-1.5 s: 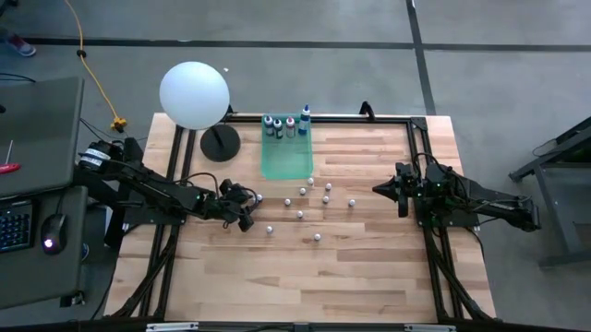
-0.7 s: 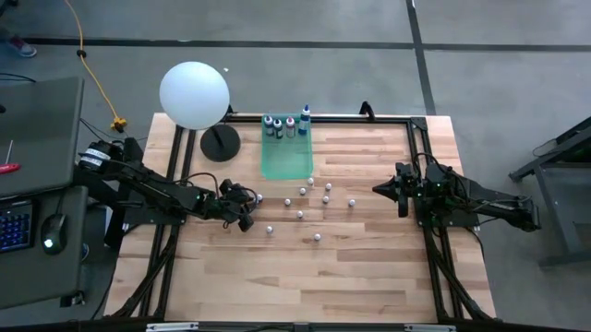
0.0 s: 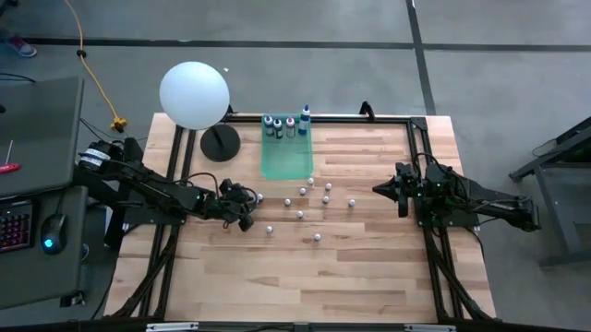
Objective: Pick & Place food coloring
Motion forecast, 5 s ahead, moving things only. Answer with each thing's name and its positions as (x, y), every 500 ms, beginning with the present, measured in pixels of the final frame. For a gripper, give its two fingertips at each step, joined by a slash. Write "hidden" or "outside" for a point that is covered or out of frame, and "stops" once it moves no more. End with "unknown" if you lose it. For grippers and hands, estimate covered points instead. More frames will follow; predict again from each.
small white-capped bottle: (257, 201) (257, 201) (257, 201) (257, 201) (257, 201) (257, 200) (262, 185) (270, 165) (283, 159) hidden hidden
robot's left gripper: (255, 199)/(257, 203) (254, 195)/(259, 202) (255, 194)/(259, 201) (255, 195)/(259, 201) (256, 198)/(257, 200) (258, 200)/(259, 202) (265, 193)/(267, 195) (271, 162)/(272, 164) (284, 155)/(285, 157) (288, 146)/(290, 148) (282, 141)/(284, 141)

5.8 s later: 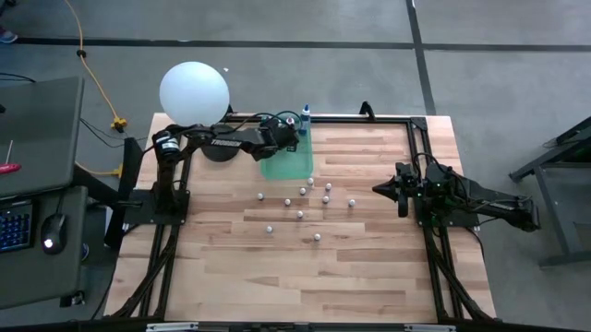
robot's left gripper: (273, 136)/(275, 137) (272, 137)/(277, 138) (272, 136)/(279, 137) (277, 135)/(283, 136) (278, 128)/(285, 130) (288, 134)/(294, 138) (266, 164)/(268, 171) (242, 183)/(243, 189) (245, 187)/(245, 193) (243, 191)/(244, 197) (244, 191)/(244, 201)

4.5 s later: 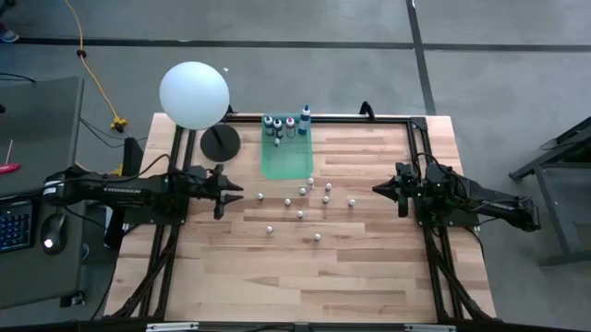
robot's left gripper: (243, 191)/(244, 197) (244, 191)/(244, 201) (250, 191)/(250, 203) (257, 190)/(257, 203) (259, 189)/(259, 202) (265, 190)/(264, 202) (263, 193)/(263, 205) (264, 191)/(264, 203) (264, 194)/(264, 200) stops

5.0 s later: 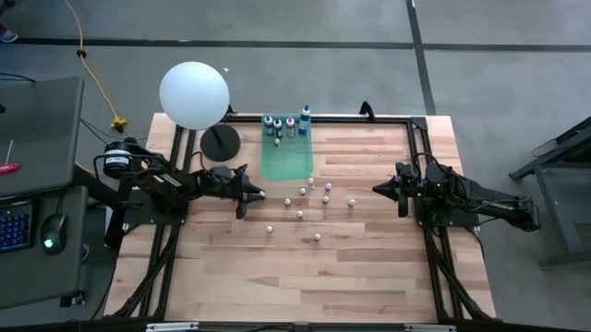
small white-capped bottle: (262, 195) (282, 190) (298, 181) (297, 154) hidden hidden hidden hidden hidden hidden hidden
robot's left gripper: (266, 194)/(266, 197) (279, 191)/(279, 194) (302, 176)/(303, 180) (296, 144)/(299, 147) (299, 138)/(302, 140) (299, 140)/(303, 141) (297, 141)/(301, 142) (297, 140)/(301, 141) (301, 139)/(306, 140) (301, 139)/(307, 141) (308, 132)/(315, 135)

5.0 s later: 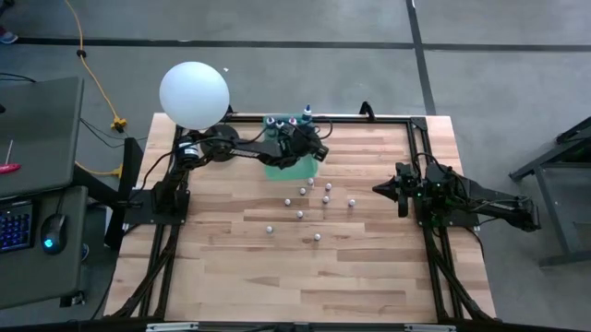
robot's left gripper: (308, 132)/(315, 135) (316, 128)/(322, 133) (312, 166)/(316, 174) (291, 164)/(293, 173) (252, 174)/(253, 182) (251, 223)/(250, 231) (255, 222)/(255, 230) (262, 224)/(262, 232) (267, 224)/(267, 232) stops

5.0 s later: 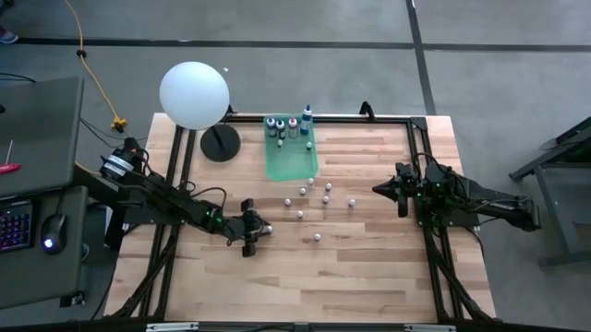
small white-capped bottle: (269, 231) (269, 230) (269, 230) (274, 224) (283, 210) (286, 185) (284, 152) hidden hidden hidden hidden
robot's left gripper: (271, 226)/(271, 234) (271, 226)/(272, 234) (271, 227)/(272, 232) (273, 227)/(273, 230) (284, 216)/(285, 219) (289, 172)/(290, 175) (282, 139)/(283, 141) (292, 153)/(293, 154) (295, 148)/(297, 150) (299, 144)/(301, 145) (294, 138)/(296, 139)

